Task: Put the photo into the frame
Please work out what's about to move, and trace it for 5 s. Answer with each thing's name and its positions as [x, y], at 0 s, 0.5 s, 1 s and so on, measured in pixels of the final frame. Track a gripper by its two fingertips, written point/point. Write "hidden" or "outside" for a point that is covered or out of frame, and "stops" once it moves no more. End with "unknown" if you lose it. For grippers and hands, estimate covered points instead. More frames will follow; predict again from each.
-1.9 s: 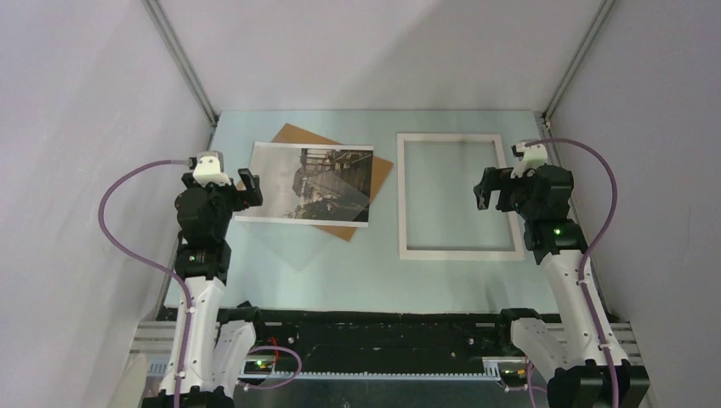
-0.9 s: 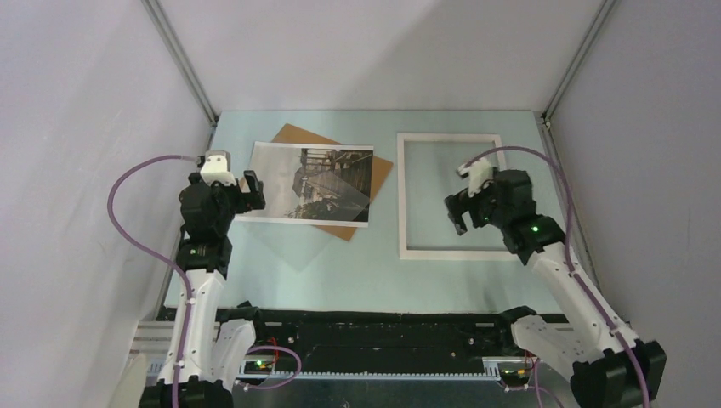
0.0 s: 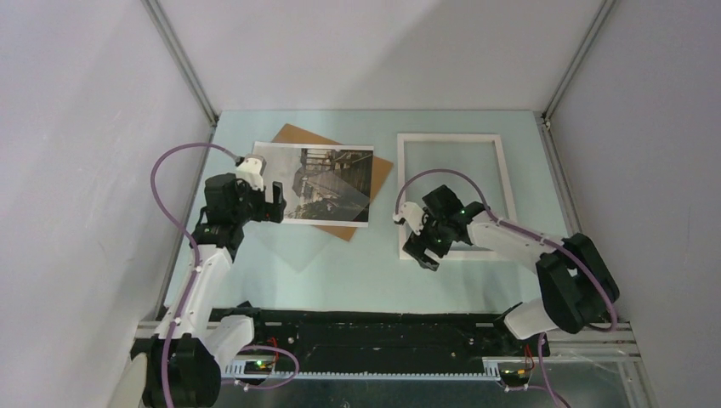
white wooden picture frame: [455, 195] [456, 195] [478, 195] [486, 191] [482, 197] [464, 202] [446, 197] stops
robot's left gripper: [254, 196]/[285, 202] [254, 196]/[285, 203] [255, 197]/[285, 204] [256, 198]/[286, 204] [256, 198]/[286, 204] [254, 197]/[284, 203] [255, 199]/[285, 205] [240, 202]/[271, 203] [241, 227]/[270, 225] [253, 239]/[280, 230] [258, 237]/[283, 227]
robot's right gripper: [422, 266]/[433, 241] [431, 259]/[434, 251] [442, 253]/[446, 246] [437, 238]/[442, 233] [426, 245]/[429, 240] [416, 256]/[417, 250] [415, 258]/[416, 250] [397, 239]/[408, 211] [349, 193]/[366, 176] [340, 190]/[358, 182] [338, 191]/[356, 188]

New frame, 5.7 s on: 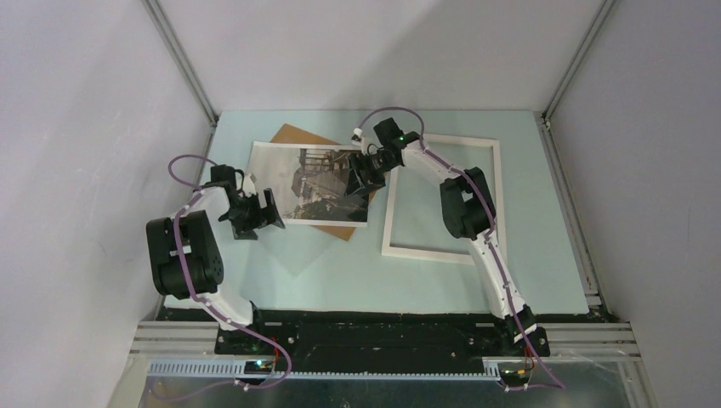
robot's left gripper: [259, 237]/[284, 227] [258, 237]/[283, 227] [258, 237]/[283, 228] [258, 237]/[283, 228] [262, 236]/[287, 227] [264, 236]/[288, 227] [264, 236]/[289, 227] [264, 236]/[289, 227] [266, 236]/[290, 227] [272, 235]/[296, 227] [275, 234]/[299, 227]
robot's right gripper: [345, 198]/[359, 197] [353, 205]/[362, 207] [355, 201]/[360, 205] [358, 208]/[361, 212] [361, 208]/[368, 211] [362, 203]/[373, 202] [362, 214]/[373, 212] [362, 213]/[370, 214] [359, 210]/[364, 213] [348, 203]/[353, 206] [355, 207]/[355, 207]

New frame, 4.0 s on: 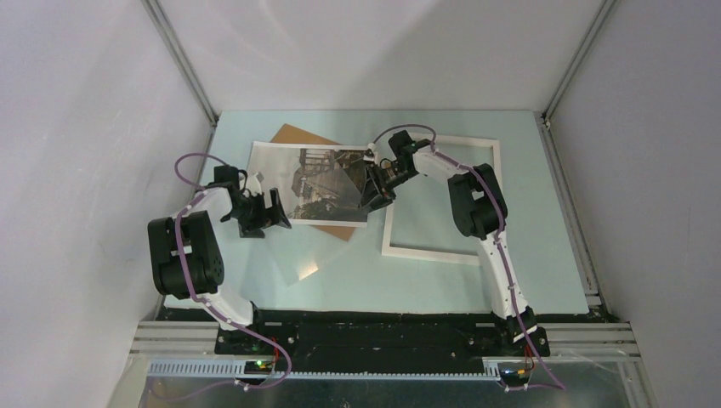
clear plastic sheet: [309, 214] [312, 212] [315, 210] [320, 192] [330, 177] [336, 168] [339, 162] stops
robot's left gripper: [266, 235]/[290, 227] [272, 235]/[296, 227] [275, 234]/[299, 227] [269, 212]/[293, 205] [277, 190]/[296, 180] [294, 172]/[307, 159] [308, 161]/[315, 150] [310, 161]/[314, 152] [311, 155]/[312, 149] stops
robot's right gripper: [358, 209]/[363, 213] [348, 203]/[352, 205] [356, 208]/[356, 208] [369, 191]/[369, 191] [380, 168]/[380, 168] [382, 159]/[382, 159] [382, 163]/[382, 163] [386, 165]/[386, 165] [389, 169]/[389, 169] stops

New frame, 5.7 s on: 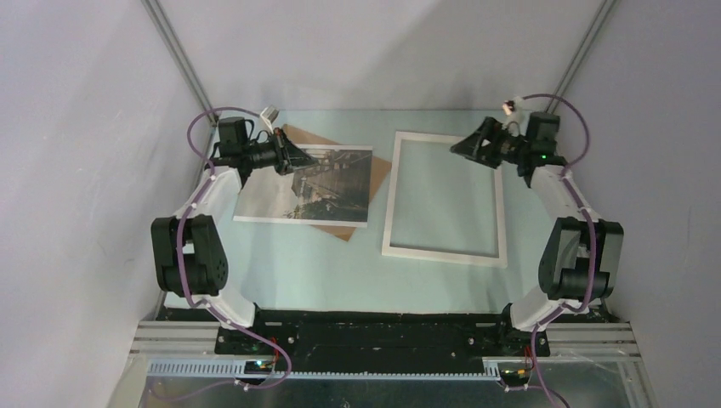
white wooden picture frame: [446, 197] [446, 197] [446, 197] [444, 196] [456, 185] [471, 167] [472, 158] [456, 178] [443, 197] stops
clear plastic sheet: [338, 163] [339, 167] [342, 171] [342, 175] [341, 176] [340, 175] [336, 174] [328, 172] [322, 170] [319, 169] [311, 168]
robot's left gripper: [319, 162]/[319, 162] [319, 162]/[319, 162] [328, 165]/[328, 165] [328, 166]/[328, 166] [323, 169]/[323, 169] [322, 168]/[322, 168] [318, 168]/[318, 168] [310, 165]/[310, 165] [305, 164]/[305, 164] [304, 163]/[304, 163] [285, 159]/[285, 159]
robot's right gripper: [450, 149]/[464, 155] [487, 184]/[510, 192] [488, 201]/[510, 207] [490, 200]/[499, 201] [505, 187]/[510, 188] [531, 150]/[537, 149] [531, 133]/[537, 131] [505, 172]/[511, 171] [492, 189]/[497, 189] [486, 190]/[496, 189] [450, 181]/[476, 176]

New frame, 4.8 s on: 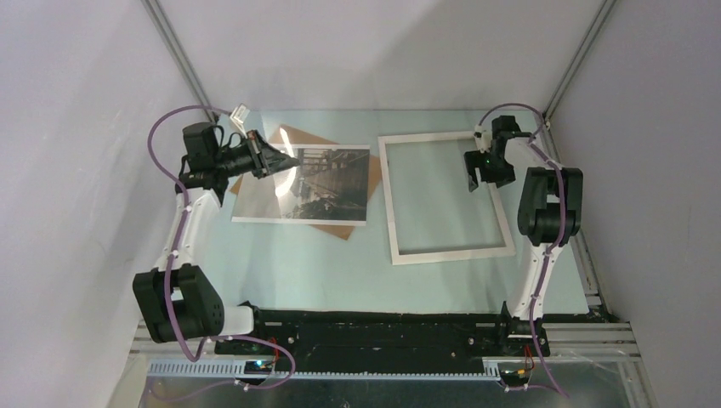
white wooden picture frame: [442, 196] [438, 196] [437, 196] [436, 191] [434, 183] [424, 161] [404, 164] [412, 170] [428, 173] [441, 171] [446, 173]
clear plastic sheet: [315, 168] [306, 169] [299, 170] [295, 170] [294, 170] [291, 170] [286, 167] stops
photo print with white border: [304, 184] [304, 184] [304, 184] [299, 185] [290, 188] stops
robot's left gripper: [298, 161]/[298, 161] [265, 156]/[265, 156] [254, 158]/[254, 158] stops
robot's right gripper: [470, 189]/[494, 186] [412, 171]/[437, 164] [371, 193]/[394, 187] [375, 200]/[389, 196] [384, 198]/[385, 197] [382, 163]/[385, 162] [385, 138]/[385, 140] [407, 131]/[406, 135] [430, 130]/[429, 134] [457, 130]/[456, 133] [484, 135]/[481, 145]

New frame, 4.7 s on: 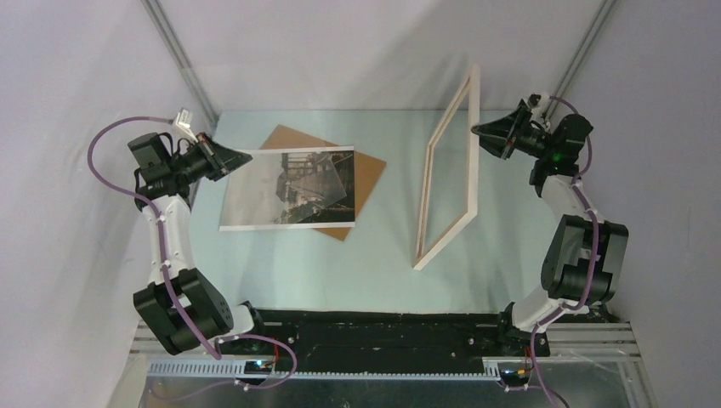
white wooden picture frame: [448, 170] [444, 176] [439, 182] [444, 192] [436, 194] stops
clear plastic sheet: [285, 167] [285, 167] [285, 167] [310, 169] [350, 166] [391, 164] [422, 168] [435, 177] [434, 187] [432, 193] [431, 194]
robot's left gripper: [250, 156]/[250, 156] [251, 156]/[251, 156] [251, 156]/[251, 156] [278, 159]/[278, 159] [321, 153]/[321, 153] [365, 158]/[365, 158] [400, 151]/[400, 151] [415, 159]/[415, 159] [414, 170]/[414, 170] [410, 177]/[410, 177] [409, 176]/[409, 176]
robot's right gripper: [471, 130]/[470, 136] [484, 146]/[481, 157] [486, 163]/[485, 169] [488, 184]/[492, 191] [472, 199]/[482, 206] [475, 193]/[492, 200] [495, 192]/[511, 200] [500, 197]/[515, 206] [498, 200]/[512, 208] [497, 202]/[511, 211] [492, 202]/[506, 210]

